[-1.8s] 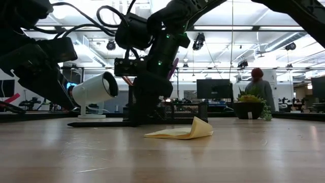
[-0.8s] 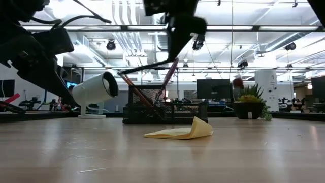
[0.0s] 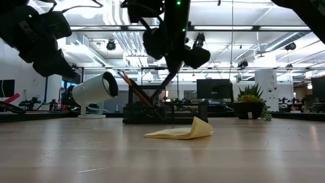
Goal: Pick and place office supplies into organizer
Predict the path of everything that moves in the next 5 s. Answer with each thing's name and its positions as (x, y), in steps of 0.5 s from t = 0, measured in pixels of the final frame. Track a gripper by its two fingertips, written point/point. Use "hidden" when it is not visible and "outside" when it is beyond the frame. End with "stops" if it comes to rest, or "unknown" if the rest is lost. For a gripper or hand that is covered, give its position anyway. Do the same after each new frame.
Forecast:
yellow sticky notes: (181, 131) (181, 131) (181, 131) (181, 131) (181, 131) (177, 131) (183, 117) (185, 98) (188, 107) (186, 113) (185, 116)
robot's left gripper: (74, 74)/(73, 73) (73, 68)/(73, 66) (86, 41)/(85, 39) (87, 67)/(86, 65) (93, 69)/(92, 68) (92, 69)/(91, 68) (92, 69)/(91, 67) (93, 66)/(92, 65) (95, 67)/(94, 66) (96, 67)/(96, 66) (97, 63)/(96, 62)
robot's right gripper: (173, 72)/(172, 72) (156, 75)/(156, 74) (153, 50)/(154, 50) (202, 76)/(200, 79) (208, 122)/(195, 112) (195, 137)/(187, 131) (168, 98)/(168, 98) (176, 86)/(176, 86) (174, 101)/(174, 101) (180, 110)/(180, 109) (179, 76)/(179, 77)

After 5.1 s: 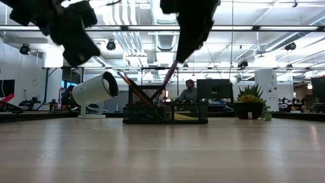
robot's left gripper: (99, 54)/(98, 52) outside outside outside outside outside outside outside outside (54, 3)/(52, 1) outside
robot's right gripper: (178, 64)/(180, 66) outside outside/(171, 8) (201, 9)/(199, 23) (213, 6)/(208, 19) (221, 24)/(216, 36) (229, 31)/(223, 42) (235, 37)/(229, 47) (241, 42)/(234, 51) (240, 50)/(234, 61) (239, 52)/(235, 63)

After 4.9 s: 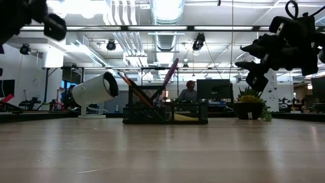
robot's left gripper: outside (55, 15)/(52, 13) (59, 41)/(57, 40) (60, 46)/(58, 45) (60, 49)/(58, 47) stops
robot's right gripper: (239, 51)/(235, 63) (245, 74)/(244, 86) (246, 76)/(245, 89) (248, 58)/(245, 70) outside outside (292, 21)/(276, 35) (286, 27)/(271, 35) (285, 31)/(270, 39) stops

